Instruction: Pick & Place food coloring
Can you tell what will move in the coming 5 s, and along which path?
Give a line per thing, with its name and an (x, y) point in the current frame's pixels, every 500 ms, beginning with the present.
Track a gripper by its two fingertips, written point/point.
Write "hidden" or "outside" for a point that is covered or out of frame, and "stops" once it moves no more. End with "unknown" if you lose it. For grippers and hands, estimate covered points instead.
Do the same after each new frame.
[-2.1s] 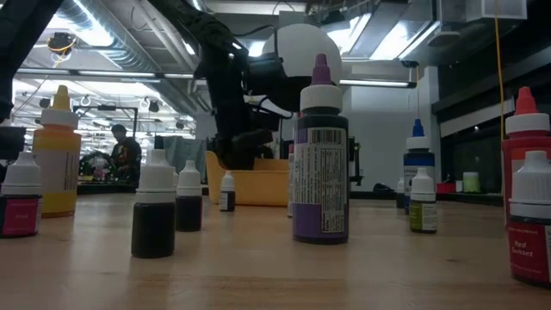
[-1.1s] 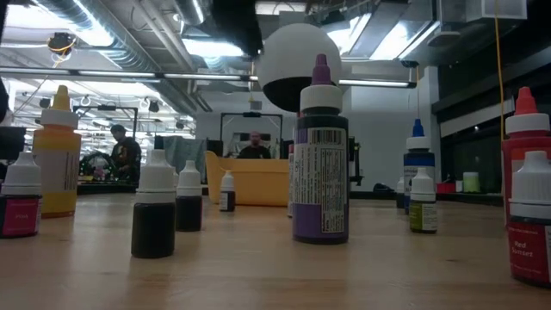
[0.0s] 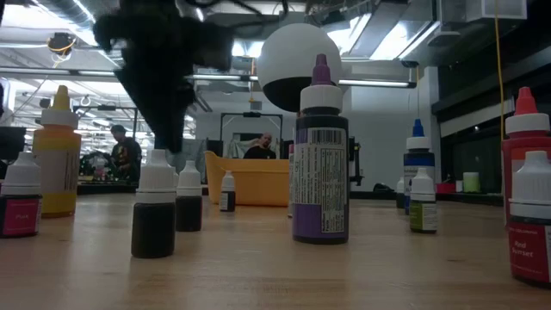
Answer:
small white-capped dropper bottle: (172, 190) (172, 190) (172, 190) (175, 183) (187, 148) (210, 96) (239, 84) (244, 153) (245, 164) hidden hidden
robot's left gripper: (175, 154)/(167, 149) (177, 176)/(171, 175) (173, 182)/(167, 181) (173, 182)/(168, 182) (169, 182)/(168, 182) (219, 45)/(222, 40) (240, 80)/(243, 77) (245, 150)/(248, 150) (243, 157)/(246, 157) (241, 172)/(244, 173) (239, 174)/(241, 174)

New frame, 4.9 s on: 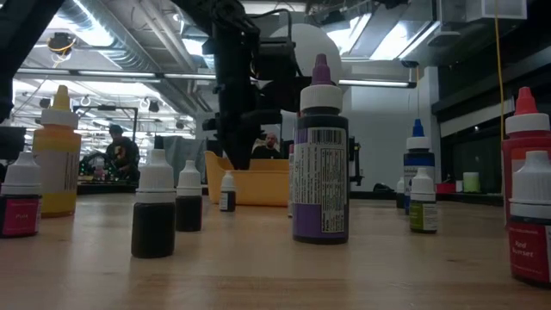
robot's left gripper: (240, 172)/(243, 172) (238, 178)/(241, 178) (238, 178)/(241, 178) (237, 177)/(243, 178) (237, 138)/(242, 139) (197, 38)/(199, 33) (214, 47)/(216, 36) (213, 136)/(226, 126) (216, 169)/(231, 167) (222, 183)/(237, 182) (222, 183)/(235, 183)

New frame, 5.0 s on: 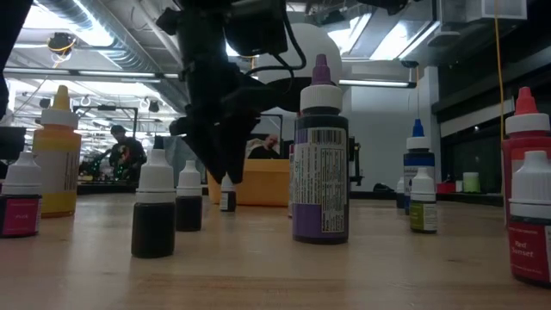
small dark bottle with white label: (227, 192) (226, 192) (234, 150) (242, 108) (244, 131) (244, 170) hidden hidden hidden hidden hidden
robot's left gripper: (222, 183)/(235, 183) (224, 183)/(231, 183) (250, 83)/(253, 81) (240, 77)/(243, 76) (253, 142)/(256, 142) (240, 167)/(243, 166) (237, 171)/(240, 171) (235, 172)/(240, 172) (233, 169)/(238, 170) (228, 94)/(233, 92) (100, 14)/(96, 3)
robot's right gripper: outside outside outside outside outside/(362, 14) stops

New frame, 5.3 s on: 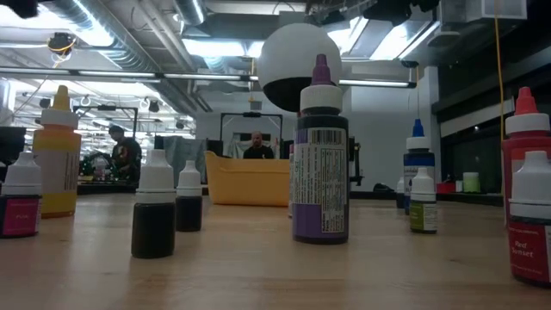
small bottle with pink label: (21, 197) (21, 197) (21, 197) (22, 197) (69, 101) (142, 23) (206, 55) (252, 120) (256, 160) (255, 175) hidden
robot's left gripper: (28, 16)/outside outside (42, 186)/(26, 182) (32, 194)/(24, 192) (48, 153)/(44, 149) outside (235, 56)/(239, 51) (252, 126)/(256, 124) (257, 161)/(260, 161) (252, 169)/(255, 169) (241, 183)/(244, 183)
robot's right gripper: (376, 2)/(363, 16) (377, 3)/(363, 17) (379, 6)/(365, 20) (379, 6)/(365, 20) (379, 6)/(365, 20) (378, 6)/(365, 20) (378, 6)/(365, 20) (380, 8)/(366, 22) (380, 8)/(366, 22) (381, 10)/(367, 24) (384, 14)/(369, 28)

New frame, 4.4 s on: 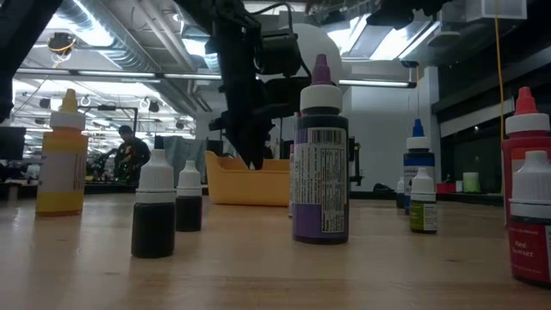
robot's left gripper: (253, 168)/(257, 168) (240, 183)/(243, 183) (244, 182)/(248, 182) (244, 182)/(249, 183) (244, 182)/(249, 182) (243, 181)/(250, 183) (249, 143)/(259, 142) (214, 40)/(218, 22) (180, 19)/outside (181, 115)/(178, 97) (193, 179)/(193, 180)

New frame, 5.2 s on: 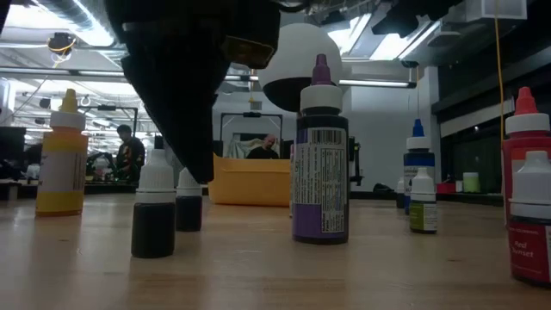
small dark bottle with white cap: (189, 197) (188, 198) (187, 198) (196, 168) (212, 119) (227, 70) (229, 108) (230, 145) (231, 176) hidden hidden
robot's left gripper: (199, 180)/(201, 180) (190, 183)/(190, 182) (187, 183)/(187, 183) (205, 136)/(206, 133) (205, 36)/(210, 33) (225, 69)/(229, 67) (228, 147)/(231, 146) (228, 161)/(231, 161) (226, 170)/(230, 170) (224, 180)/(227, 180) (222, 180)/(229, 179)

